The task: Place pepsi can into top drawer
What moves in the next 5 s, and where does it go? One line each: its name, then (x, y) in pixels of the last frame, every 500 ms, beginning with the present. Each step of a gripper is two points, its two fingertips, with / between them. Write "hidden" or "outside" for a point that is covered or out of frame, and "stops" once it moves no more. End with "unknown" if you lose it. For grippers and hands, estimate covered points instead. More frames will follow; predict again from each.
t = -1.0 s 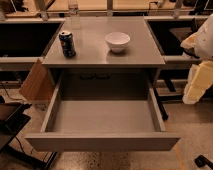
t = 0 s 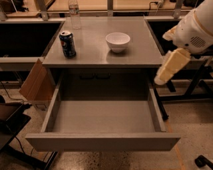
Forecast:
robot gripper with yellow fingers: (157, 82)/(164, 37) (122, 62)/(136, 24) (99, 55)/(117, 20) (86, 53)/(106, 21) (80, 54)/(101, 24) (69, 51)/(93, 27) (62, 48)/(87, 28) (57, 46)/(80, 29) (51, 46)/(74, 30) (54, 46)/(67, 35) (57, 46)/(68, 35)

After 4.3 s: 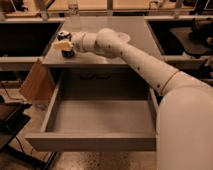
blue pepsi can: (66, 44) (67, 45) (69, 45) (71, 53) (76, 76) (82, 97) (87, 112) (89, 118) (89, 118) (89, 118) (90, 120)
robot gripper with yellow fingers: (53, 45)/(67, 35) (56, 46)/(68, 35) (59, 46)/(68, 35) (63, 54)/(69, 42) (68, 79)/(73, 65) (74, 101)/(78, 87) (79, 115)/(84, 101) (81, 119)/(87, 107) (81, 119)/(87, 107) (79, 119)/(87, 106) (77, 127)/(92, 102)

